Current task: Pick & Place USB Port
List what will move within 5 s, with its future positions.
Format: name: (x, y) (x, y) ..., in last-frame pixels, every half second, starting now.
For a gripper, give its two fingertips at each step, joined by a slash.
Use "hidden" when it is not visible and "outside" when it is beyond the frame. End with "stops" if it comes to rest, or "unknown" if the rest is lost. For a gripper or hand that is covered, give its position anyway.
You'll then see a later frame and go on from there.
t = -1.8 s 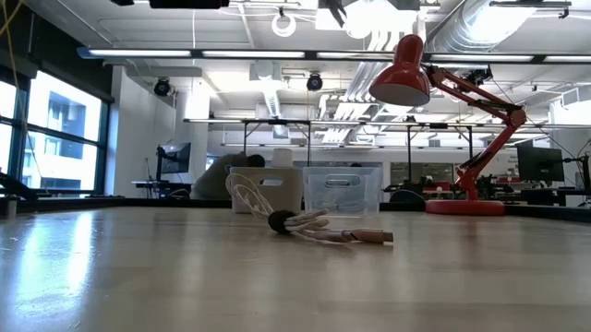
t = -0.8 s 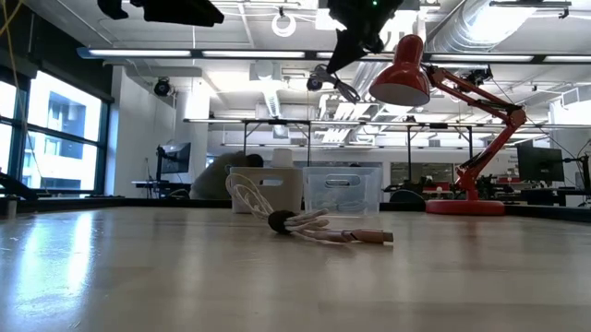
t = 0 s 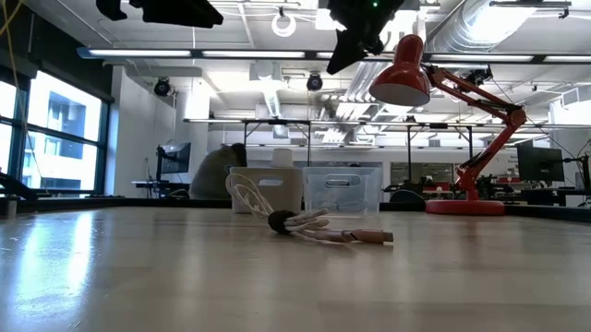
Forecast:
dark gray bundled USB cable: (339, 140) (349, 207) stops
white bundled USB cable: hidden hidden hidden hidden hidden hidden hidden hidden hidden (97, 103) (170, 13)
robot's left gripper: (221, 22)/(213, 24) (219, 25)/(211, 27) (160, 68)/(149, 65) (46, 123)/(39, 118) outside outside outside outside outside (94, 120)/(92, 120) outside
robot's right gripper: (327, 72)/(329, 73) (324, 70)/(328, 72) (308, 29)/(307, 38) (306, 7)/(303, 18) outside/(305, 2) outside/(304, 6) outside outside outside outside outside

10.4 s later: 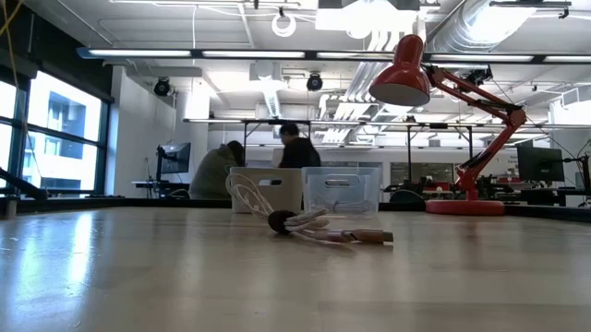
white bundled USB cable: hidden hidden (329, 39) (322, 105) (323, 128) (325, 141) (328, 148) (330, 156) (330, 185) stops
robot's right gripper: outside outside (347, 45)/(347, 45) (346, 122)/(346, 122) (339, 142)/(339, 142) (341, 151)/(341, 151) (342, 156)/(342, 156) (346, 170)/(346, 170) (340, 172)/(345, 166) (318, 126)/(323, 118) outside/(320, 3)

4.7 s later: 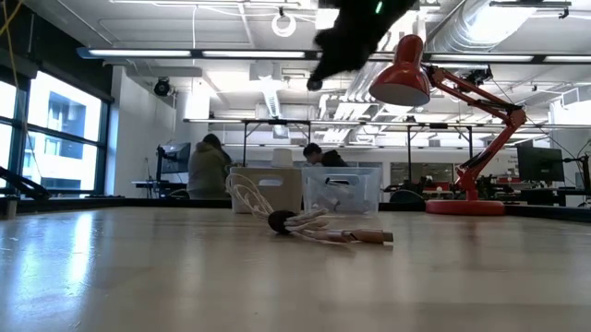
pink USB cable with black strap: (303, 216) (303, 216) (303, 216) (303, 216) (303, 216) (303, 216) (295, 214) (282, 211) (284, 211) (297, 28) hidden
robot's right gripper: (314, 82)/(319, 76) outside (340, 75)/(332, 91) (325, 148)/(320, 159) (317, 152)/(316, 165) (308, 177)/(308, 188) (312, 211)/(311, 220) (318, 237)/(317, 238) (320, 227)/(320, 227) (322, 50)/(321, 50) outside

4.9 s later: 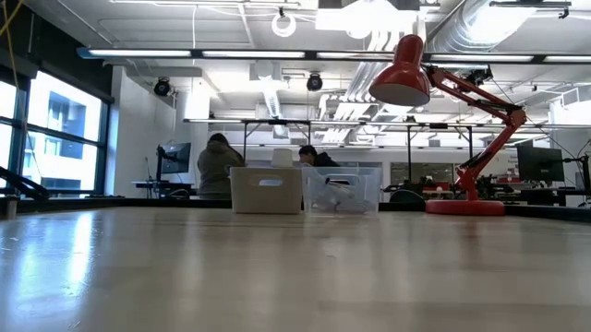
pink USB cable with black strap: hidden hidden hidden hidden hidden hidden hidden hidden (273, 10) (237, 49) (247, 87)
robot's left gripper: outside outside outside outside outside outside outside outside outside (243, 78)/(243, 79) (249, 108)/(249, 109)

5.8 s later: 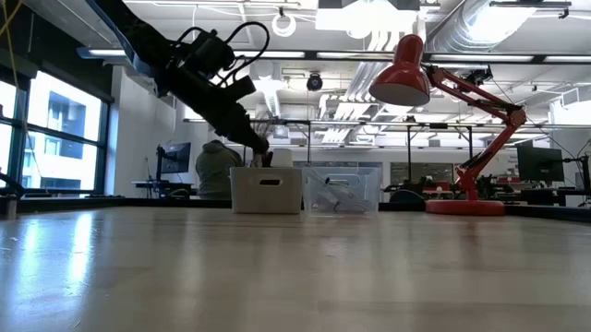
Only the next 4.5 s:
pink USB cable with black strap: (263, 148) (281, 177) stops
robot's left gripper: (263, 149)/(265, 150) (266, 144)/(268, 145) (277, 128)/(278, 127) (286, 112)/(283, 110) (298, 93)/(293, 92) (270, 39)/(269, 39) outside (203, 39)/(203, 39) (188, 68)/(188, 68) (170, 78)/(170, 78)
robot's right gripper: outside outside outside (479, 28)/(479, 28) (468, 97)/(468, 97) (465, 122)/(465, 122) (448, 129)/(448, 129) (442, 124)/(442, 124) stops

